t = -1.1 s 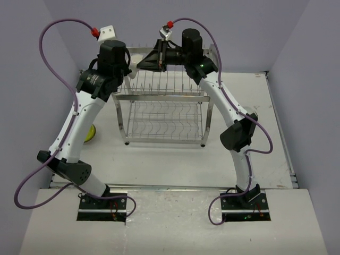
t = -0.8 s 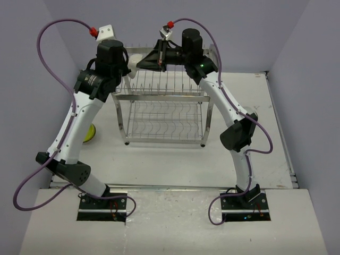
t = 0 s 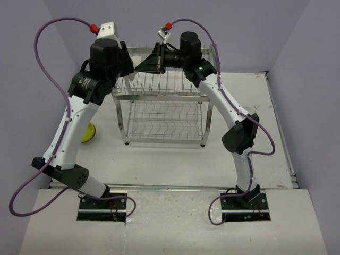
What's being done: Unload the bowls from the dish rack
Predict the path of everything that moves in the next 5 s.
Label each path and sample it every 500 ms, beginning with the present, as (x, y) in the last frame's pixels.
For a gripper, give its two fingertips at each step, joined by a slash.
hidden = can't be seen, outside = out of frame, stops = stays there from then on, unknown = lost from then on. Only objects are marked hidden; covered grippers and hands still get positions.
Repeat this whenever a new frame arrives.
white bowl with patterned interior: (134, 67) (136, 63) (140, 59) (151, 55) (175, 52) (223, 56) (245, 67) (257, 85) (255, 97) (252, 107) (250, 111)
robot's left gripper: (124, 63)/(132, 61) (124, 60)/(131, 58) (123, 56)/(131, 54) (126, 58)/(133, 57) (130, 58)/(137, 57) (132, 48)/(139, 47) (122, 48)/(126, 47) (103, 52)/(103, 52) (84, 62)/(84, 62) (85, 72)/(85, 72) (83, 78)/(83, 78)
robot's right gripper: (137, 69)/(137, 69) (139, 60)/(139, 60) (143, 57)/(143, 57) (155, 47)/(155, 47) (176, 53)/(176, 53) (221, 57)/(221, 57) (241, 61)/(241, 61) (252, 78)/(253, 79) (248, 89)/(248, 89) (244, 103)/(244, 103) (243, 105)/(243, 106)

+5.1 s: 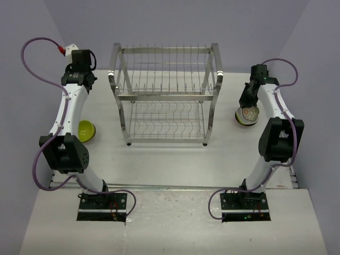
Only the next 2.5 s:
robot's left gripper: (84, 81)/(84, 81) (87, 86)/(87, 86) (88, 86)/(88, 86) (89, 91)/(89, 91) (95, 99)/(99, 97) (92, 102)/(110, 96)
robot's right gripper: (242, 107)/(242, 107) (241, 111)/(241, 111) (239, 110)/(242, 111) (236, 103)/(244, 106) (223, 98)/(237, 103) (214, 109)/(232, 112)

